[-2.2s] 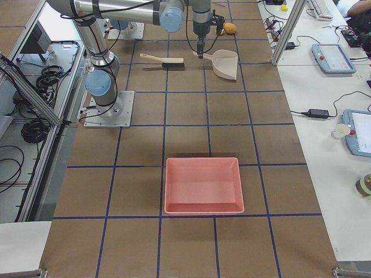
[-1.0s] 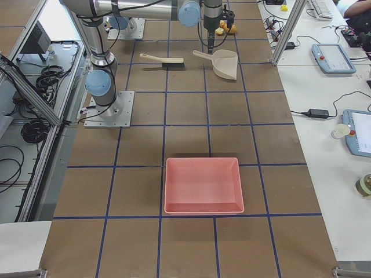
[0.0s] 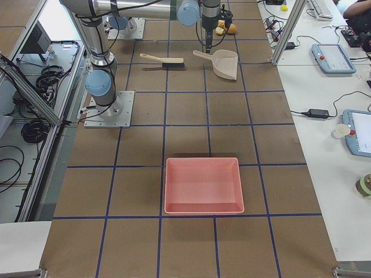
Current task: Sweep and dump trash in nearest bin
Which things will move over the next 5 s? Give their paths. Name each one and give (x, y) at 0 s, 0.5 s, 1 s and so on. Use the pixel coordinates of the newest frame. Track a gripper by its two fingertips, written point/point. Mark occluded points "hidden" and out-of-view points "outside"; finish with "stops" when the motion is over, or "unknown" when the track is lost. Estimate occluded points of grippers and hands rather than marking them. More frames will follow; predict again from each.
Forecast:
beige dustpan: (223, 63) (223, 63) (223, 63) (223, 63) (223, 63) (223, 64) (224, 65) (227, 59) (233, 42) (228, 29) (224, 16)
robot's left gripper: outside outside/(192, 5) (196, 20)/(194, 28) (198, 38)/(196, 46) (198, 51)/(196, 58) (198, 54)/(196, 60) (198, 55)/(197, 58) (202, 48)/(201, 51) (208, 29)/(207, 32) (210, 9)/(208, 11) outside
robot's right gripper: (208, 40)/(208, 52) (208, 41)/(208, 53) (209, 49)/(209, 61) (209, 58)/(210, 71) (208, 60)/(209, 73) (208, 60)/(209, 73) (208, 60)/(209, 73) (208, 57)/(208, 70) (198, 49)/(199, 61) (188, 44)/(188, 56) (178, 45)/(177, 56)

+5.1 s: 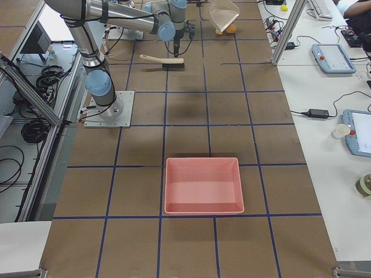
beige dustpan: (223, 13) (217, 10) (210, 7) (210, 11) (212, 13) (213, 14) stops
robot's left gripper: outside outside outside outside outside outside outside outside stops
robot's right gripper: (176, 46)/(175, 57) (166, 48)/(164, 58) (161, 49)/(159, 59) (157, 50)/(154, 60) (157, 51)/(154, 61) (156, 52)/(153, 62) (152, 54)/(150, 63) (152, 54)/(150, 63) (153, 54)/(151, 63) (153, 56)/(151, 64) (154, 60)/(153, 63)

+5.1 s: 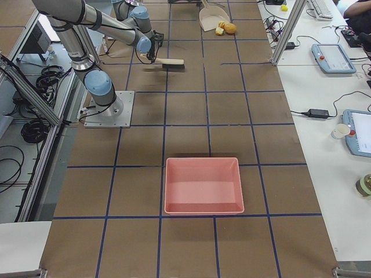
beige hand brush with black bristles: (168, 61) (174, 58) (191, 52) (210, 44) (218, 39) (223, 35) (223, 34) (223, 33) (224, 32) (223, 31) (222, 30)
robot's right gripper: (154, 60)/(153, 62) (160, 56)/(159, 59) (175, 50)/(175, 53) (198, 42)/(198, 45) (207, 36)/(207, 38) (210, 33)/(210, 36) (209, 31)/(209, 33) (209, 30)/(209, 33) (212, 33)/(213, 35) (214, 32)/(215, 35) (211, 31)/(211, 34)

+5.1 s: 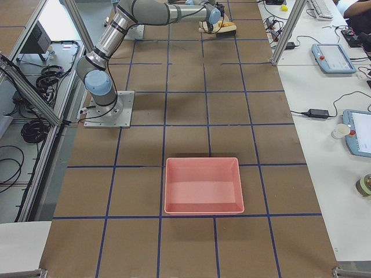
beige hand brush with black bristles: (221, 30) (217, 25) (213, 21) (209, 16) (214, 19) (219, 22) (219, 33) (215, 38) (212, 41) (208, 44) (203, 48)
beige dustpan: (213, 17) (213, 17) (213, 18) (213, 18) (214, 18) (214, 18) (215, 18) (217, 16) (220, 14) (222, 12) (222, 6)
orange-brown potato-like lump: (227, 25) (226, 22) (225, 20) (224, 17) (224, 17) (225, 16) (226, 15) (228, 13) (230, 11) (232, 9) hidden
yellow chunk: (216, 27) (215, 25) (214, 23) (213, 20) (214, 20) (215, 19) (216, 19) (219, 17) (221, 15) (224, 12) hidden
small orange bread piece: (220, 23) hidden hidden hidden hidden hidden hidden hidden hidden (217, 14) hidden
robot's left gripper: (202, 2)/(198, 3) (202, 2)/(198, 3) (202, 2)/(198, 3) (202, 2)/(198, 3) (202, 4)/(198, 4) (202, 4)/(199, 4) (203, 2)/(200, 3) (204, 1)/(201, 2) outside/(204, 1) outside outside
robot's right gripper: (209, 31)/(210, 33) (202, 24)/(203, 26) (193, 16)/(194, 19) (196, 16)/(196, 19) (200, 15)/(201, 18) (206, 20)/(207, 23) (208, 30)/(208, 33) (200, 36)/(200, 39) (198, 38)/(198, 41) (194, 40)/(194, 43) (190, 43)/(189, 46)

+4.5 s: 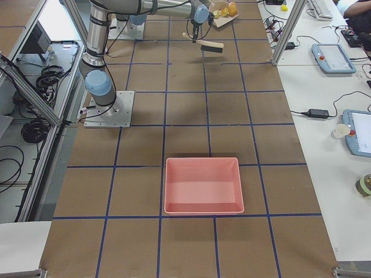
beige hand brush with black bristles: (208, 45) (203, 48) (197, 50) (189, 49) (182, 49) (179, 50) (175, 51) (175, 52) (174, 53) stops
beige dustpan: (222, 12) (222, 5) (223, 1) hidden hidden hidden hidden hidden hidden hidden hidden
robot's right gripper: (194, 40)/(194, 43) (189, 43)/(189, 46) (185, 46)/(185, 48) (177, 45)/(176, 47) (168, 44)/(168, 46) (164, 44)/(164, 47) (161, 48)/(161, 50) (162, 48)/(161, 51) (162, 48)/(161, 51) (160, 49)/(160, 52) (159, 52)/(159, 54)

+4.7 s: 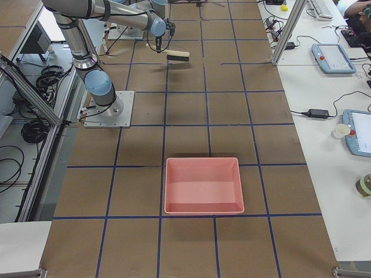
beige hand brush with black bristles: (173, 54) (174, 56) (176, 57) (177, 59) stops
robot's right gripper: (159, 51)/(159, 53) (161, 52)/(161, 55) (163, 54)/(163, 56) (163, 55)/(163, 58) (163, 54)/(163, 59) (165, 49)/(165, 58) (174, 45)/(174, 54) (184, 49)/(183, 59) (198, 51)/(196, 60) (207, 50)/(205, 61) (207, 49)/(206, 60)

